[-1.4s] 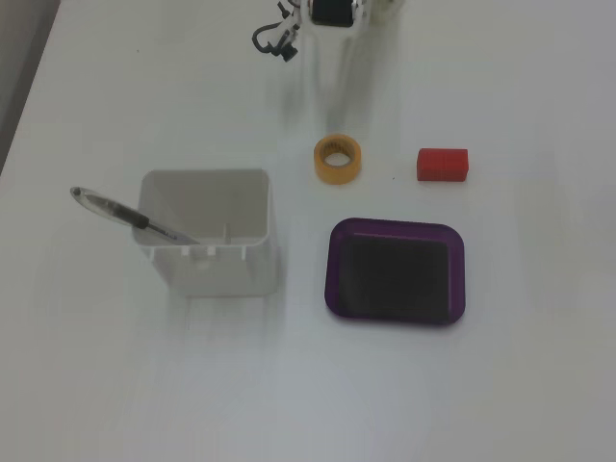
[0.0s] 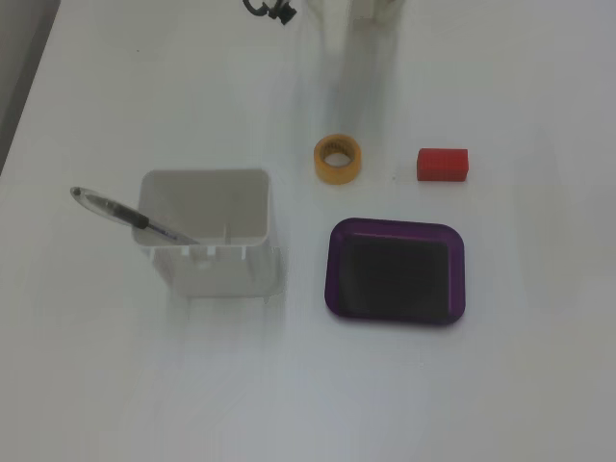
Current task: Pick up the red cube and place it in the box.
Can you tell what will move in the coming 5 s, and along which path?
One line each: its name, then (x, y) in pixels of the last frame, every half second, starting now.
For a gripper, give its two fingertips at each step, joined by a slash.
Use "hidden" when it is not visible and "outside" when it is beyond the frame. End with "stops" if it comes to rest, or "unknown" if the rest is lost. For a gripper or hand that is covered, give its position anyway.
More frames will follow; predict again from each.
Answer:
red block: (443, 165) (443, 165) (443, 165) (443, 165) (443, 165) (440, 160) (455, 162) (408, 212) (381, 246) (383, 254) (382, 256)
gripper: (337, 86)/(336, 89) (429, 110)/(432, 139) (432, 143)/(430, 172) (449, 143)/(449, 172) (441, 150)/(441, 179) (436, 150)/(436, 156) (448, 165)/(448, 171) (381, 221)/(380, 226) (379, 247)/(378, 253) (378, 248)/(377, 255) (379, 235)/(377, 257)

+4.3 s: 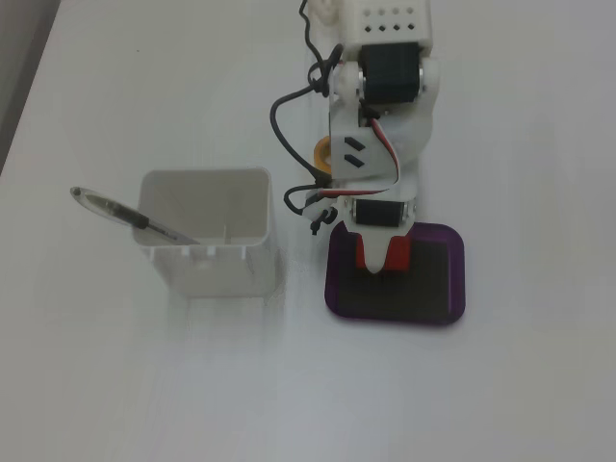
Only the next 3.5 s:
gripper: (378, 248)/(378, 254) (378, 242)/(376, 261) (387, 193)/(385, 213) (390, 108)/(388, 124) (375, 70)/(373, 81) (368, 92)/(365, 98) (368, 101)/(366, 106) (367, 101)/(367, 101)

